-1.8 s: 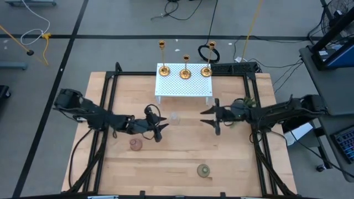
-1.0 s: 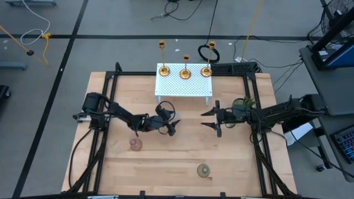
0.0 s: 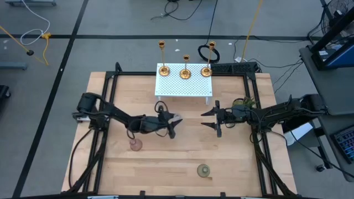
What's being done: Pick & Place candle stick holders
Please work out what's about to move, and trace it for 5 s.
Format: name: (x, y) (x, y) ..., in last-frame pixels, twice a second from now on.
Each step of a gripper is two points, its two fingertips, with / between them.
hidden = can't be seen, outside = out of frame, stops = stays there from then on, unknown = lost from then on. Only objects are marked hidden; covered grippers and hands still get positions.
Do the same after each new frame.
clear glass candlestick holder: (175, 120) (168, 102) (163, 85) (162, 83) (162, 83) (163, 84) stops
robot's left gripper: (180, 115)/(182, 119) (171, 94)/(175, 99) (165, 79)/(169, 82) (163, 77)/(168, 82) (164, 79)/(169, 84) (162, 77)/(169, 84) (160, 80)/(166, 89) (160, 94)/(163, 105) (161, 106)/(162, 117) stops
robot's right gripper: (201, 122)/(201, 115) (201, 122)/(201, 115) (201, 122)/(201, 115) (201, 122)/(201, 115) (201, 122)/(201, 115) (201, 122)/(201, 115) (201, 123)/(201, 115) (205, 139)/(203, 132) (213, 161)/(208, 154) (207, 172)/(202, 166) (210, 176)/(204, 170)

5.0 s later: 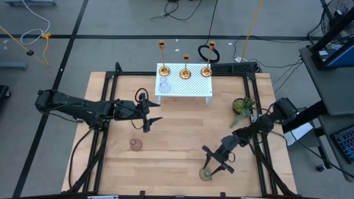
green glass candlestick holder: (206, 174) (205, 174) (203, 172) (202, 172) (201, 171) (200, 170) (199, 169) (199, 169) (197, 165) (190, 154) (184, 118)
robot's right gripper: (210, 176)/(204, 170) (208, 175)/(202, 169) (213, 176)/(206, 170) (210, 178)/(204, 172) (205, 173)/(200, 166) (202, 174)/(195, 166) (203, 174)/(195, 164) (201, 174)/(193, 165) (198, 169)/(194, 164) (192, 159)/(188, 154) (185, 115)/(186, 109)

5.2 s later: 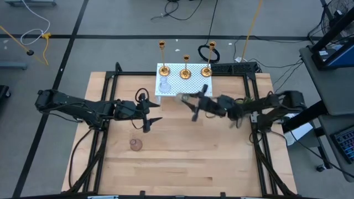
green glass candlestick holder: (181, 98) (183, 94) (184, 90) (185, 87) stops
robot's left gripper: (160, 106)/(162, 117) (160, 106)/(162, 117) (160, 106)/(162, 117) (160, 106)/(162, 117) (160, 108)/(162, 119) (159, 116)/(159, 128) (155, 128)/(154, 140) (139, 133)/(141, 144) (132, 136)/(135, 146) (133, 137)/(136, 146) (136, 135)/(139, 143)
robot's right gripper: (182, 99)/(184, 94) (184, 83)/(187, 79) (184, 84)/(186, 80) (182, 84)/(185, 80) (182, 84)/(186, 78) (182, 83)/(188, 76) (184, 86)/(188, 78) (184, 101)/(187, 91) (183, 105)/(186, 95) (183, 106)/(186, 96) (184, 115)/(186, 105)

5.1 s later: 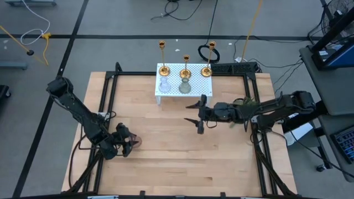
pink glass candlestick holder: (136, 142) (138, 136) (152, 125) (155, 123) (167, 126) (178, 126) (185, 125) (187, 124) stops
robot's left gripper: (136, 136)/(138, 142) (144, 132)/(145, 136) (155, 120)/(157, 125) (160, 117)/(161, 121) (172, 120)/(174, 124) (182, 121)/(184, 125) (189, 118)/(191, 124) (185, 119)/(188, 126) (177, 118)/(180, 126) (177, 121)/(179, 130) (176, 121)/(179, 130)
robot's right gripper: (185, 117)/(186, 107) (187, 129)/(187, 120) (181, 133)/(182, 124) (175, 130)/(176, 121) (177, 130)/(178, 121) (194, 130)/(194, 121) (198, 131)/(198, 123) (194, 129)/(195, 120) (187, 124)/(190, 115) (184, 123)/(187, 114) (185, 120)/(186, 117)

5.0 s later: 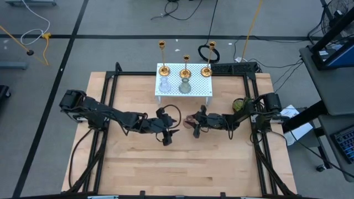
pink glass candlestick holder: (189, 122) (191, 119) (202, 97) (206, 89) (207, 87) stops
robot's left gripper: (176, 121)/(179, 130) (176, 121)/(178, 130) (176, 121)/(178, 130) (177, 121)/(180, 129) (178, 121)/(180, 129) (178, 121)/(180, 129) (178, 121)/(180, 129) (178, 121)/(180, 129) (178, 120)/(179, 129) (163, 109)/(165, 119) (142, 105)/(143, 108)
robot's right gripper: (185, 120)/(186, 117) (186, 118)/(187, 114) (198, 96)/(201, 92) (202, 86)/(204, 83) (202, 83)/(205, 79) (202, 80)/(208, 74) (201, 82)/(206, 76) (201, 82)/(207, 75) (205, 82)/(211, 74) (211, 99)/(212, 91) (220, 108)/(220, 107)

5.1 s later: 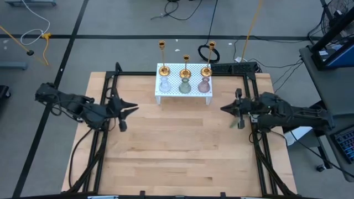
robot's left gripper: (139, 105)/(140, 107) (137, 108)/(137, 108) (135, 108)/(135, 109) (139, 112)/(139, 113) (140, 115)/(140, 115) (140, 117)/(140, 118) stops
robot's right gripper: (222, 108)/(221, 108) (224, 111)/(224, 111) (227, 114)/(227, 114) (224, 116)/(224, 116) stops

